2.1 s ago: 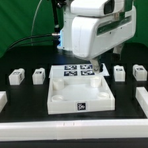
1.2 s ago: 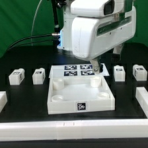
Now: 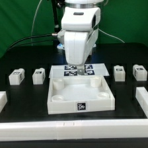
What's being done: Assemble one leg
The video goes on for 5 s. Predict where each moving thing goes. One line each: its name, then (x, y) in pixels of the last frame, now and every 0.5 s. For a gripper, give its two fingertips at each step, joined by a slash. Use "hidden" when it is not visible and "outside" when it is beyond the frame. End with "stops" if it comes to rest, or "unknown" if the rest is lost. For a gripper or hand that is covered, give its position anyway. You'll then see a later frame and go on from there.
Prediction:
white square tabletop: (80, 95) (80, 95) (80, 95) (80, 95) (79, 94) (78, 93) (81, 95) (92, 100) (104, 104) (109, 104) (109, 104)
gripper: (82, 72)/(87, 61) (82, 74)/(83, 64) (83, 79)/(81, 68) (84, 84)/(82, 73) (83, 79)/(83, 77) (83, 79)/(83, 78) (83, 79)/(83, 78) (97, 84)/(97, 83) (107, 88)/(107, 86) (111, 88)/(111, 87) (112, 91)/(110, 83)

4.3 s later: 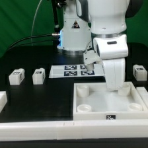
gripper: (111, 88)/(111, 87) (111, 90)/(110, 85) (113, 90)/(110, 79) (111, 86)/(109, 76) (106, 72)/(107, 64) (97, 73)/(108, 65) (106, 68)/(127, 64) (130, 66)/outside (131, 67)/outside (131, 64)/outside (134, 67)/outside

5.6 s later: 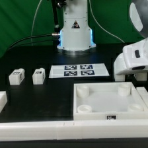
white table leg with tags: (140, 73) (140, 73) (141, 73) (136, 59) (134, 58) (133, 57) (130, 54) (129, 54) (128, 61) (134, 69) (135, 71)
gripper: (133, 73)/outside (135, 74)/outside (138, 73)/(147, 72) (133, 60)/(143, 59) (130, 53)/(139, 51) (132, 56)/(142, 55) (126, 50)/(137, 48) (126, 47)/(138, 45) (121, 55)/(132, 53) (130, 63)/(143, 60) (124, 64)/(137, 62)

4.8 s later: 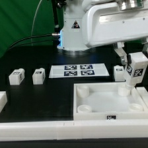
white table leg with tags: (136, 70) (134, 74) (136, 79) (138, 88) (138, 90) (137, 91) stops
gripper: (130, 63)/(142, 60) (124, 66)/(137, 64) (130, 70)/(143, 68) (132, 79)/(145, 77) (133, 83)/(145, 80) (131, 83)/(143, 81) (123, 82)/outside (124, 79)/outside (123, 72)/outside (122, 72)/(147, 64) (123, 72)/outside

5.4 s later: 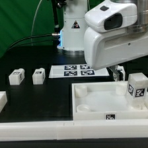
gripper: (122, 79)/outside (123, 84)/outside (127, 83)/(145, 77) (129, 82)/(141, 78) (131, 80)/(145, 80) (135, 78)/(147, 81) (136, 77)/outside (131, 76)/outside (130, 81)/outside (130, 86)/outside (130, 86)/outside

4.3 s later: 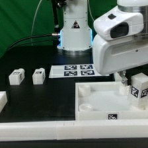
gripper: (130, 84)/outside (129, 87)/outside (134, 83)/(144, 77) (133, 83)/(145, 78) (131, 81)/(146, 80) (134, 79)/(147, 82) (140, 79)/outside (137, 77)/outside (129, 80)/outside (125, 85)/outside (132, 86)/outside

